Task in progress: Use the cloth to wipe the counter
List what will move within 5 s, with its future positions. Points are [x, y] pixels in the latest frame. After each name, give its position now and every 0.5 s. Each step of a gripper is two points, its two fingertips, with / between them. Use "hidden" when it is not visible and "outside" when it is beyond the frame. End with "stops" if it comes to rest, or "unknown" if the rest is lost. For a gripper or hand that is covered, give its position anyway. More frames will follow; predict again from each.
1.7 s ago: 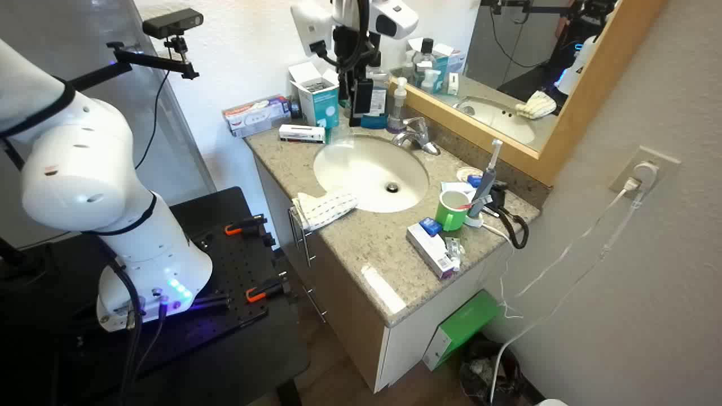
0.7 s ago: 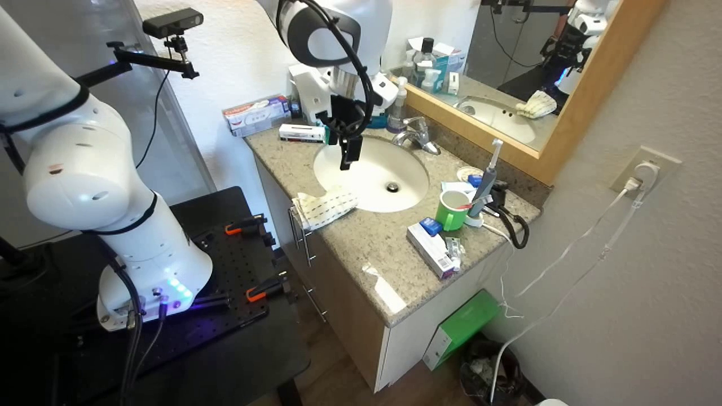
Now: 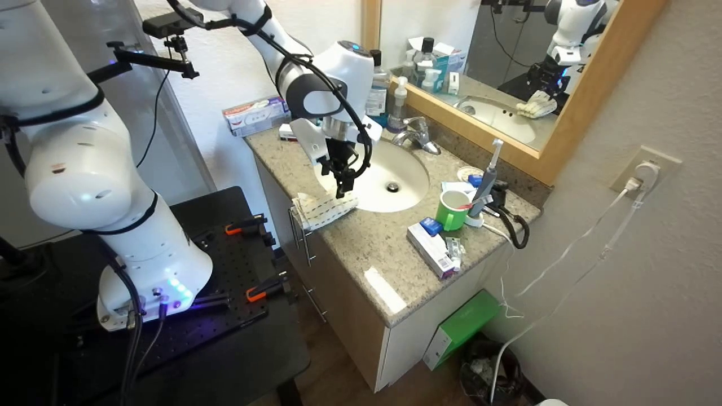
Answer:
white patterned cloth: [325, 209] [325, 209] [323, 209] [322, 209] [321, 206] [320, 204] [318, 202] [313, 198] [306, 191] [303, 189] [299, 185]
gripper: [341, 196]/[326, 176] [337, 207]/[324, 186] [330, 212]/[320, 196] [328, 212]/[324, 204] [326, 206]/[324, 202] [326, 204]/[323, 200] [325, 204]/[323, 200] [321, 201]/[319, 196] [312, 193]/[310, 189] [311, 191]/[308, 187] [308, 187]/[305, 183]

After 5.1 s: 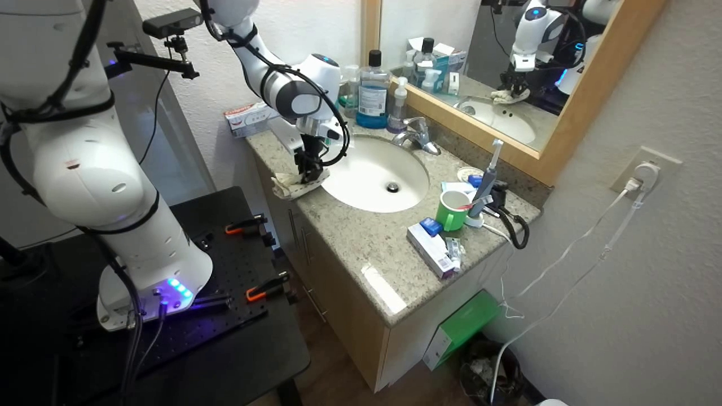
white patterned cloth: [298, 183] [291, 175] [291, 175] [285, 169] [280, 164] [275, 159] [275, 159] [277, 155] [283, 151] [290, 147] [296, 143]
gripper: [306, 185]/[303, 181] [298, 177]/[296, 174] [299, 177]/[296, 174] [295, 173]/[292, 170] [287, 165]/[283, 162] [282, 160]/[279, 158] [283, 160]/[279, 157] [284, 157]/[280, 155] [290, 152]/[286, 150] [296, 149]/[293, 147] [303, 145]/[299, 143]

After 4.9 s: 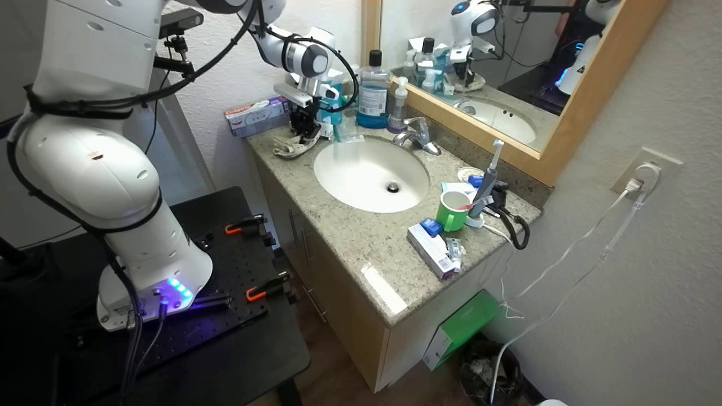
white patterned cloth: [296, 143] [296, 143] [296, 144] [295, 145] [293, 150] [294, 155] [295, 160] [296, 166] [297, 174] [298, 181] [299, 183]
gripper: [302, 146]/[299, 144] [303, 146]/[299, 144] [302, 147]/[299, 144] [302, 148]/[299, 145] [299, 152]/[297, 150] [299, 159]/[297, 156] [300, 163]/[299, 160] [301, 168]/[300, 165] [302, 179]/[301, 176] [302, 186]/[302, 183] [303, 188]/[303, 185]

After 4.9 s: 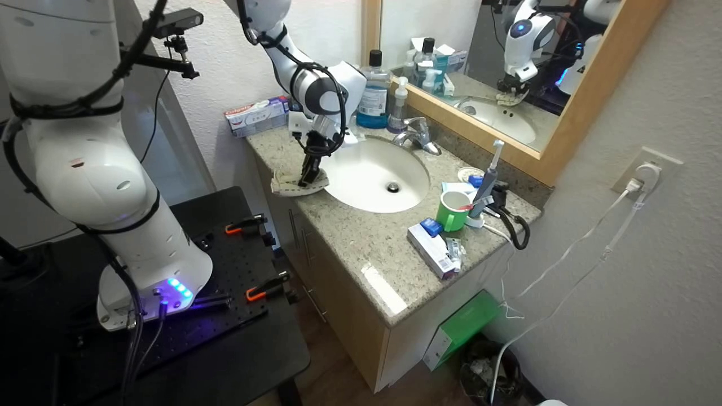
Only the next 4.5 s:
white patterned cloth: [299, 183] [302, 184] [305, 187] [309, 191] [311, 200] stops
gripper: [303, 188]/[303, 185] [304, 188]/[304, 185] [310, 191]/[310, 188] [314, 194]/[313, 191] [316, 202]/[314, 198] [317, 206]/[309, 195] [315, 199]/[303, 186] [308, 187]/[293, 173] [304, 180]/[288, 166] [300, 173]/[283, 160]

